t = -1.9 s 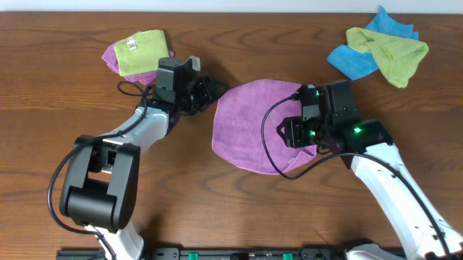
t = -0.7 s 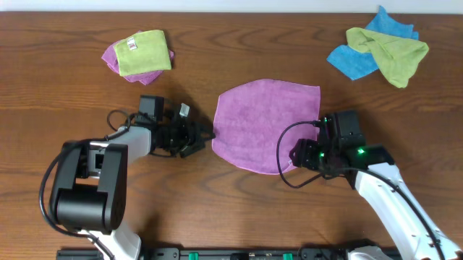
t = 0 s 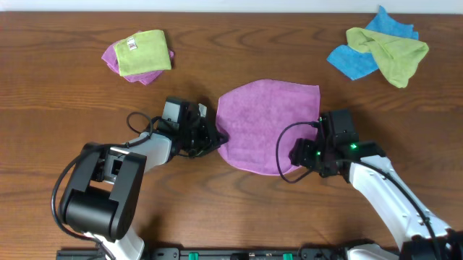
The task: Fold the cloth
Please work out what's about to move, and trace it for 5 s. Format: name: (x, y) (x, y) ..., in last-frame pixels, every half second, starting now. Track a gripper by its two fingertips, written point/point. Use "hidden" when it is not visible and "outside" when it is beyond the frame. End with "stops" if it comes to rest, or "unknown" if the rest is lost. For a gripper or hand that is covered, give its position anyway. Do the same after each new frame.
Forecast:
purple cloth: (268, 126) (269, 127) (270, 126) (262, 100) (256, 66) (253, 38) (256, 56) (259, 73) (257, 69) (258, 79) (263, 110)
robot's left gripper: (226, 142)/(228, 140) (228, 142)/(229, 142) (232, 142)/(233, 142) (219, 93)/(220, 92) (210, 42)/(210, 42) (207, 13)/(207, 13) (211, 38)/(211, 38) (219, 78)/(220, 78) (218, 38)/(218, 37) (217, 79)/(217, 79) (236, 117)/(236, 117)
robot's right gripper: (290, 155)/(310, 161) (294, 158)/(315, 165) (304, 159)/(304, 159) (302, 98)/(302, 98) (301, 44)/(301, 44) (311, 16)/(311, 16) (311, 32)/(311, 32) (313, 59)/(313, 59) (314, 44)/(314, 44) (311, 60)/(311, 60) (317, 88)/(317, 88)

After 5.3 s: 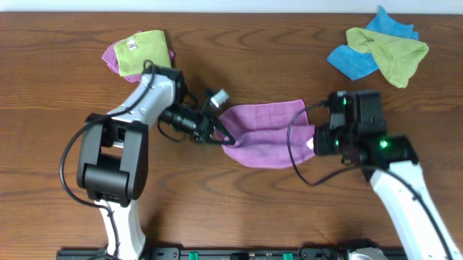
purple cloth: (268, 135) (266, 156) (270, 163) (270, 163) (269, 163) (268, 163) (267, 163) (263, 160) (259, 160) stops
robot's left gripper: (235, 145)/(235, 145) (238, 189)/(238, 189) (234, 190)/(238, 186) (230, 155)/(233, 154) (210, 136)/(215, 135) (172, 108)/(180, 106) (160, 97)/(172, 91) stops
robot's right gripper: (318, 135)/(318, 135) (313, 168)/(313, 168) (312, 163)/(323, 163) (312, 147)/(328, 147) (265, 143)/(278, 139) (222, 143)/(230, 139) (216, 148)/(221, 146) (220, 132)/(220, 132) (232, 91)/(232, 91) (219, 106)/(233, 100) (215, 146)/(230, 139)

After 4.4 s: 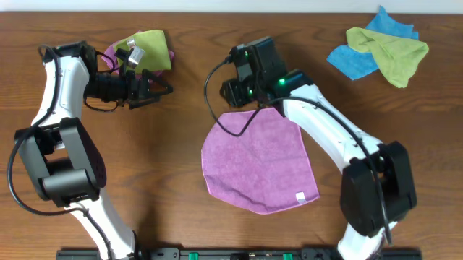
purple cloth: (259, 160) (259, 160) (257, 157) (247, 144) (243, 132) (245, 129) (245, 129) (245, 129) stops
robot's left gripper: (160, 97)/(172, 90) (161, 95)/(172, 88) (162, 94)/(172, 87) (162, 94)/(172, 86) (162, 93)/(172, 86) (156, 88)/(170, 81) (176, 108)/(190, 101) (202, 115)/(218, 108) (194, 133)/(209, 122) (198, 136)/(211, 128) (194, 134)/(208, 127)
robot's right gripper: (220, 96)/(235, 90) (215, 144)/(229, 137) (212, 143)/(224, 138) (205, 125)/(216, 119) (218, 100)/(236, 94) (229, 108)/(247, 102) (261, 148)/(284, 144) (262, 154)/(285, 151) (263, 159)/(287, 156) (266, 167)/(290, 164) (267, 167)/(290, 165)

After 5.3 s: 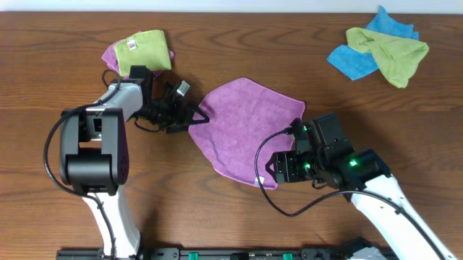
purple cloth: (246, 132) (248, 135) (250, 138) (250, 140) (249, 143) (249, 146) (249, 147) (250, 137) (249, 126) (248, 116) (245, 111)
robot's left gripper: (194, 125)/(209, 119) (205, 136)/(214, 133) (208, 147)/(209, 147) (209, 151)/(209, 151) (208, 157)/(209, 157) (208, 165)/(208, 165) (209, 171)/(209, 170) (211, 149)/(211, 149) (210, 122)/(211, 122) (207, 106)/(208, 106) (205, 105)/(205, 105)
robot's right gripper: (267, 168)/(291, 165) (268, 170)/(292, 168) (274, 177)/(300, 177) (277, 194)/(298, 200) (277, 190)/(294, 197) (291, 194)/(291, 194) (299, 184)/(299, 184) (299, 153)/(299, 153) (300, 126)/(300, 126) (302, 104)/(302, 104) (294, 90)/(294, 90)

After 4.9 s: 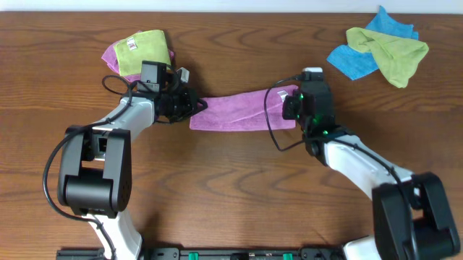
purple cloth: (245, 111) (242, 107) (242, 108) (242, 108) (242, 108) (242, 108) (242, 108) (242, 107) (242, 106) (242, 106) (236, 105)
robot's left gripper: (206, 106)/(206, 105) (200, 99)/(201, 99) (188, 104)/(210, 93) (188, 99)/(203, 90) (214, 96)/(215, 96) (208, 104)/(209, 104) (206, 105)/(206, 105) (205, 107)/(205, 107) stops
robot's right gripper: (294, 91)/(294, 91) (292, 95)/(292, 95) (286, 103)/(298, 103) (286, 106)/(306, 106) (288, 119)/(309, 126) (280, 125)/(298, 138) (274, 118)/(288, 132) (274, 110)/(284, 121) (278, 104)/(285, 110) (278, 108)/(278, 108) (265, 95)/(265, 95)

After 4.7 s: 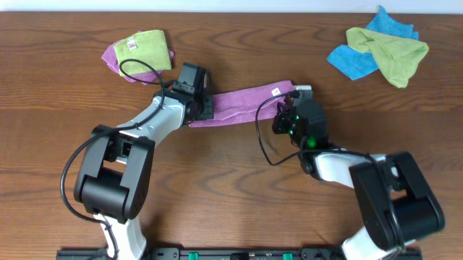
purple cloth: (242, 105) (233, 105) (224, 104) (215, 103) (211, 104) (207, 107) (203, 109) stops
robot's left gripper: (204, 109)/(205, 109) (205, 109)/(205, 109) (205, 109)/(205, 109) (197, 96)/(197, 96) (180, 91)/(181, 91) (171, 89)/(172, 89) (170, 89)/(171, 89) (167, 89)/(170, 88) (141, 84)/(174, 76) (131, 96)/(159, 79) (147, 119)/(169, 100)
robot's right gripper: (278, 104)/(278, 104) (253, 90)/(253, 90) (231, 99)/(231, 99) (227, 97)/(227, 97) (211, 96)/(211, 96) (199, 110)/(199, 110) (185, 117)/(185, 117) (169, 131)/(183, 117) (167, 140)/(190, 117) (215, 125)/(245, 106) (273, 142)/(306, 131)

